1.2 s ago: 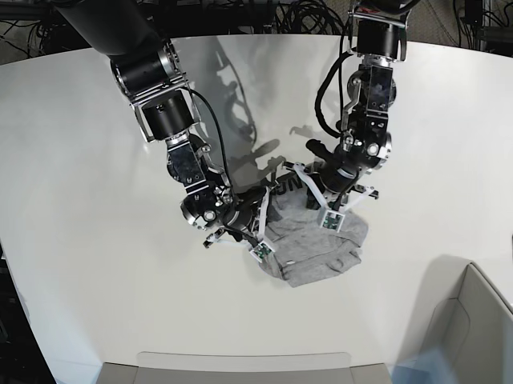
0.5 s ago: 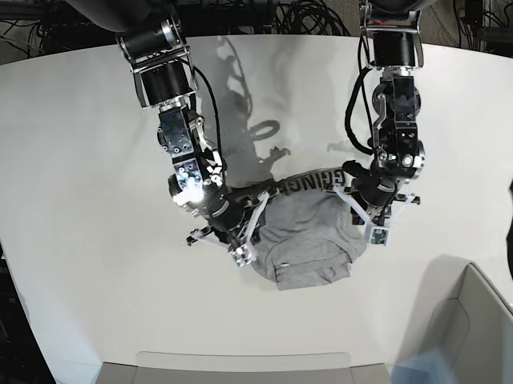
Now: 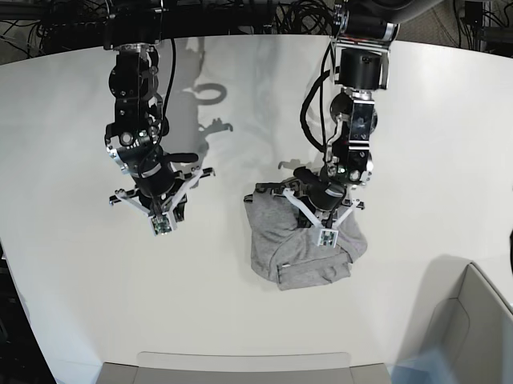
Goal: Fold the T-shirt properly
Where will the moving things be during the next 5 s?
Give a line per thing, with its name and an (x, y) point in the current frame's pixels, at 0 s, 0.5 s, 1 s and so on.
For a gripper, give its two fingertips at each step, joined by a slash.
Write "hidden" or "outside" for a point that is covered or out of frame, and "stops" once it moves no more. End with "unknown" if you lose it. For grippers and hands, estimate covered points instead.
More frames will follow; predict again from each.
grey T-shirt with black lettering: (305, 230) (314, 234) (359, 227) (403, 218) (410, 214) stops
robot's left gripper: (283, 222)/(282, 222) (299, 212)/(298, 212) (367, 192)/(367, 192) (414, 179)/(413, 179) (412, 220)/(412, 220) (407, 156)/(407, 156) (392, 75)/(392, 75) (443, 27)/(443, 27) outside outside outside
robot's right gripper: (165, 217)/(163, 217) (163, 192)/(161, 192) (165, 191)/(163, 191) (165, 191)/(163, 191) (162, 197)/(160, 197) (184, 128)/(182, 128) (173, 60)/(171, 61) (131, 27)/(129, 27) (129, 6)/(128, 6) (132, 8)/(131, 8) (119, 3)/(119, 3)

